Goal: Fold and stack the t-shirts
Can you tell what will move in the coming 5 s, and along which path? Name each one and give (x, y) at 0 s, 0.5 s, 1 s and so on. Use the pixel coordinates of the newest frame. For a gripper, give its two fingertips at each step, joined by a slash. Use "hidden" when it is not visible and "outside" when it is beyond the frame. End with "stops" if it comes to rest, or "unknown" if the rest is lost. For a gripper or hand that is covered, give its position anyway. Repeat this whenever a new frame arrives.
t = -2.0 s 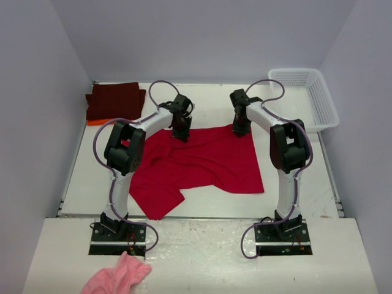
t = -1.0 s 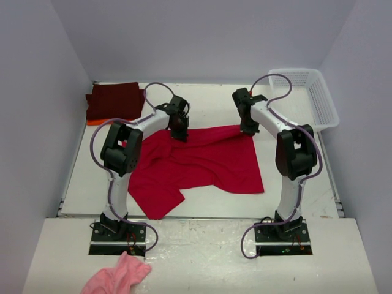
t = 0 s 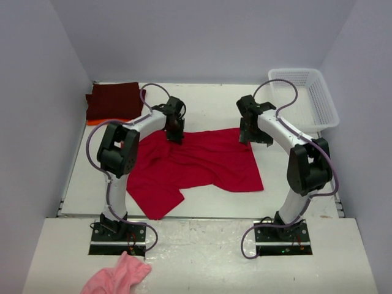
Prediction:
robot's left gripper: (181, 144)/(181, 144) (176, 136)/(176, 136) (158, 136)/(158, 136) (149, 142)/(149, 142) (145, 143)/(145, 143) (142, 145)/(142, 145) (141, 144)/(141, 144) (142, 140)/(142, 140) (142, 140)/(142, 140) (138, 120)/(140, 120) (148, 161)/(152, 160)
robot's right gripper: (249, 145)/(267, 145) (239, 134)/(239, 134) (228, 131)/(228, 131) (225, 133)/(225, 133) (226, 139)/(226, 139) (230, 140)/(230, 140) (233, 135)/(233, 135) (234, 128)/(235, 129) (232, 122)/(234, 123) (220, 103)/(233, 106) (234, 163)/(249, 165)

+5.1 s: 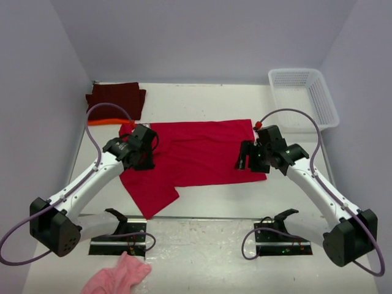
robot's left gripper: (147, 168)/(152, 167) (155, 162)/(155, 162) (146, 140)/(146, 140) (147, 136)/(147, 136) (149, 135)/(149, 135) (153, 131)/(153, 131) (153, 129)/(156, 129) (146, 107)/(157, 107) (153, 167)/(155, 167) (151, 202)/(155, 202) (146, 205)/(150, 204)
robot's right gripper: (235, 167)/(250, 169) (236, 159)/(236, 159) (216, 128)/(216, 128) (218, 134)/(218, 134) (221, 139)/(221, 139) (225, 133)/(226, 133) (227, 126)/(227, 127) (222, 106)/(237, 108) (235, 158)/(253, 159) (236, 163)/(253, 163) (234, 165)/(251, 164)

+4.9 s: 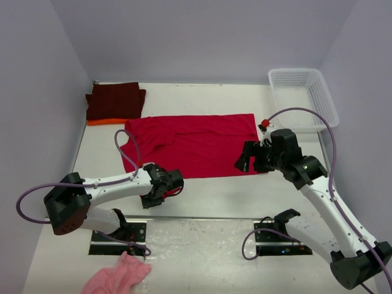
robot's left gripper: (147, 206)/(150, 205) (147, 200)/(152, 199) (146, 204)/(151, 202) (147, 206)/(152, 205) (153, 210)/(164, 207) (168, 206)/(168, 206) (165, 193)/(165, 193) (161, 187)/(161, 187) (163, 184)/(163, 184) (167, 183)/(167, 183) (169, 183)/(169, 183)
robot's right gripper: (235, 165)/(252, 164) (234, 166)/(250, 164) (234, 166)/(250, 164) (235, 166)/(251, 163) (235, 166)/(251, 164) (235, 166)/(251, 164) (237, 164)/(255, 168) (249, 162)/(262, 171) (255, 168)/(264, 179) (261, 168)/(269, 180) (265, 165)/(271, 174)

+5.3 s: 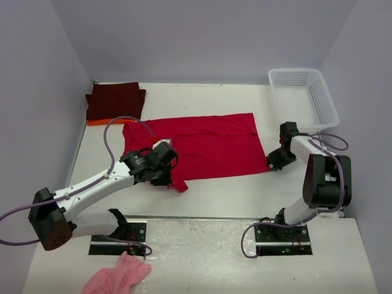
red t-shirt: (189, 150) (189, 150) (189, 149) (190, 147) (190, 145) (190, 142) (188, 140) stops
robot's left gripper: (169, 183)/(169, 183) (170, 183)/(170, 183) (169, 182)/(169, 182) (166, 172)/(166, 172) (150, 161)/(150, 161) (150, 141)/(150, 141) (140, 140)/(140, 140) (145, 143)/(145, 143) (145, 134)/(145, 134) (142, 134)/(142, 134) (138, 130)/(142, 129)
robot's right gripper: (268, 166)/(271, 170) (269, 167)/(270, 168) (271, 165)/(271, 165) (273, 152)/(273, 152) (274, 144)/(274, 144) (274, 139)/(274, 139) (267, 130)/(267, 130) (264, 122)/(264, 122) (261, 125)/(261, 125) (260, 121)/(260, 121) (252, 117)/(263, 120)

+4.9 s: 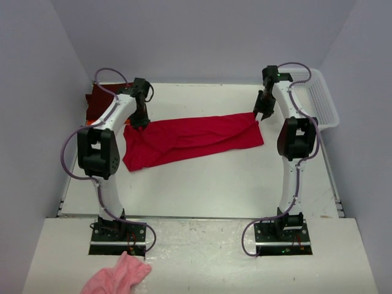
robot's left gripper: (140, 131)/(143, 130) (134, 120)/(140, 119) (167, 150)/(167, 150) (159, 150)/(168, 150) (163, 149)/(170, 149) (163, 150)/(170, 150) (165, 148)/(167, 148) (168, 137)/(168, 137) (167, 125)/(174, 125) (152, 130)/(163, 130) (154, 132)/(154, 132)
robot's right gripper: (256, 118)/(261, 120) (243, 111)/(256, 113) (226, 130)/(226, 130) (229, 135)/(229, 135) (235, 129)/(235, 129) (236, 130)/(236, 130) stops

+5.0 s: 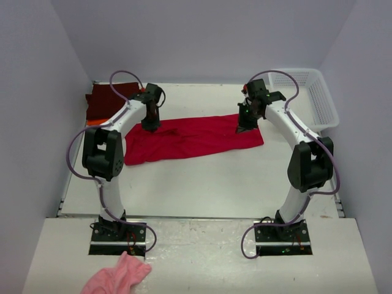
red t-shirt: (189, 138) (189, 138) (189, 138) (189, 138) (189, 138) (189, 138) (189, 138) (189, 138) (189, 137) (191, 139) (196, 147)
robot's left gripper: (154, 132)/(154, 132) (159, 133)/(159, 133) (166, 137)/(166, 137) (170, 135)/(170, 135) (172, 123)/(172, 123) (161, 120)/(161, 120) (160, 133)/(160, 133) (164, 137)/(164, 137) stops
robot's right gripper: (237, 132)/(237, 132) (216, 137)/(216, 137) (211, 141)/(211, 141) (209, 144)/(209, 144) (209, 147)/(209, 147) (211, 144)/(211, 144) (219, 127)/(219, 127) (223, 134)/(223, 134) (221, 139)/(221, 139) (221, 145)/(221, 145) (222, 161)/(222, 161)

